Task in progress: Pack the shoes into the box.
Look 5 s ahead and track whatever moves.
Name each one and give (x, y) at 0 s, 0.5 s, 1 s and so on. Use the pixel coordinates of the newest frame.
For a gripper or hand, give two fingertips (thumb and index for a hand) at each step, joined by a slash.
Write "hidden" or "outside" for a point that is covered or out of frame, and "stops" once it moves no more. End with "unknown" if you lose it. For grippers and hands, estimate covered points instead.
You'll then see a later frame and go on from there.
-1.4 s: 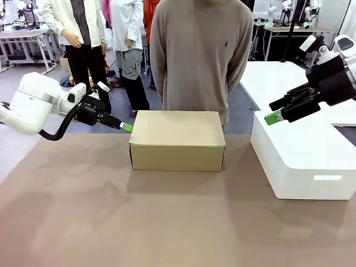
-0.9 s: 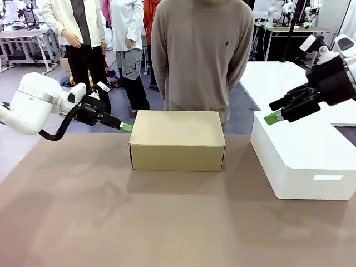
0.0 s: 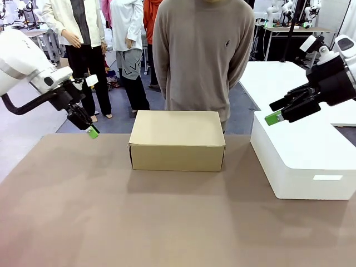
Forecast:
robot's left gripper: (96, 137)/(98, 134) (80, 153)/(82, 143) (72, 160)/(73, 145) stops
robot's right gripper: (272, 108)/(267, 121) (253, 103)/(249, 109) (226, 93)/(226, 93) (215, 94)/(215, 94) (215, 92)/(215, 92) (202, 90)/(202, 90) (192, 94)/(192, 94) (185, 109)/(184, 109) (185, 117)/(185, 117) (183, 103)/(182, 103) (191, 103)/(191, 103)

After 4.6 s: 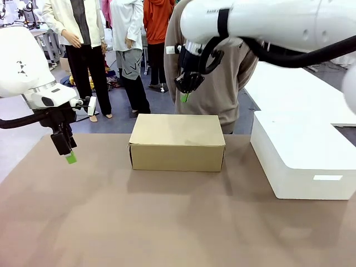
brown cardboard shoe box: (177, 143) (177, 143) (177, 143) (177, 143) (177, 143) (177, 142) (187, 123) (232, 59) (273, 81) (289, 91) (289, 91)
hand on the left: outside outside outside outside (139, 108)/(136, 114) (118, 128)/(120, 135) (140, 110)/(140, 125) (184, 45)/(195, 62) (247, 80)/(259, 91) (260, 100)/(267, 107) (239, 110)/(237, 115)
hand on the right: outside outside outside outside (227, 118)/(229, 123) (228, 126)/(229, 135) (224, 130)/(226, 144) outside (271, 72)/(280, 77) outside outside
robot's right gripper: (183, 99)/(183, 99) (194, 105)/(194, 105) (206, 111)/(205, 111) (237, 134)/(231, 141) (266, 144)/(255, 161) (268, 142)/(253, 158) (266, 141)/(249, 156) stops

